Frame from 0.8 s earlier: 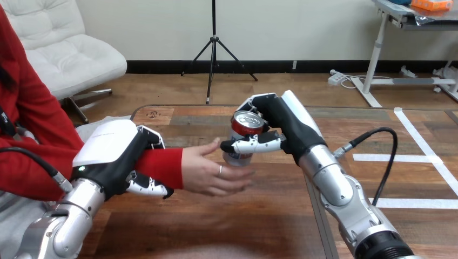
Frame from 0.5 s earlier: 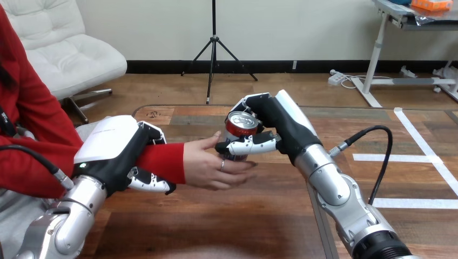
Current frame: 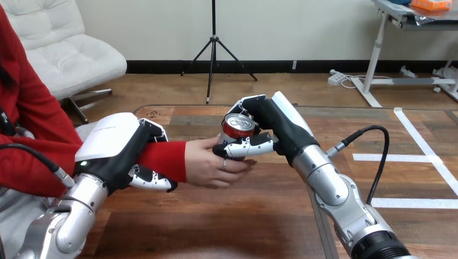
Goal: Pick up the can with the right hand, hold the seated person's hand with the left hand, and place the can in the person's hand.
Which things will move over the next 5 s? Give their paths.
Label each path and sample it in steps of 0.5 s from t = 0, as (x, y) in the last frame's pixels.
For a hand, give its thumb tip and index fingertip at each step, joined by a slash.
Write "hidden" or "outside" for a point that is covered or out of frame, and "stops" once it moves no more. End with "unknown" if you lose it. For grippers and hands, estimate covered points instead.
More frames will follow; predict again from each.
red and white drink can: (235, 140) (234, 140) (233, 141) (233, 142) (234, 143) (235, 133) (235, 130) (233, 133) (230, 137) (221, 155) (212, 172)
left robot hand: (175, 186)/(166, 144) (174, 184)/(165, 142) (173, 183)/(163, 142) (173, 183)/(163, 142) (172, 182)/(169, 140) (176, 174)/(174, 129) (181, 170)/(178, 123) (194, 172)/(187, 122) (208, 175)/(197, 122) (211, 173)/(195, 119) (213, 171)/(193, 117)
right robot hand: (213, 150)/(223, 122) (211, 150)/(221, 122) (211, 151)/(221, 122) (210, 151)/(220, 123) (211, 152)/(220, 125) (212, 136)/(224, 112) (213, 119)/(223, 107) (218, 115)/(221, 110) (225, 113)/(218, 114) (235, 118)/(222, 111) (245, 124)/(225, 107)
person's hand: (222, 134)/(256, 162) (221, 137)/(251, 159) (221, 138)/(249, 159) (220, 139)/(249, 160) (221, 140)/(249, 162) (221, 132)/(252, 150) (222, 129)/(254, 144) (219, 131)/(251, 147) (216, 135)/(248, 152) (208, 148)/(234, 168) (200, 162)/(220, 185)

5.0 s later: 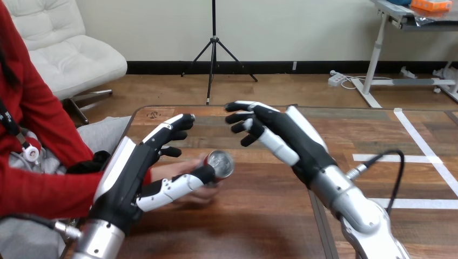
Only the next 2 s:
red and white drink can: (212, 172) (182, 166) (159, 159) stops
left robot hand: (213, 171)/(193, 117) (189, 169)/(174, 112) (172, 181)/(157, 115) (166, 190)/(160, 129) (161, 197)/(167, 144)
right robot hand: (245, 124)/(225, 107) (276, 129)/(252, 100) (303, 146)/(276, 107) (324, 164)/(287, 121) (344, 182)/(294, 135)
person's hand: (200, 162)/(220, 185) (171, 159)/(193, 179) (146, 160)/(174, 168) (142, 161)/(171, 166) (142, 161)/(171, 167)

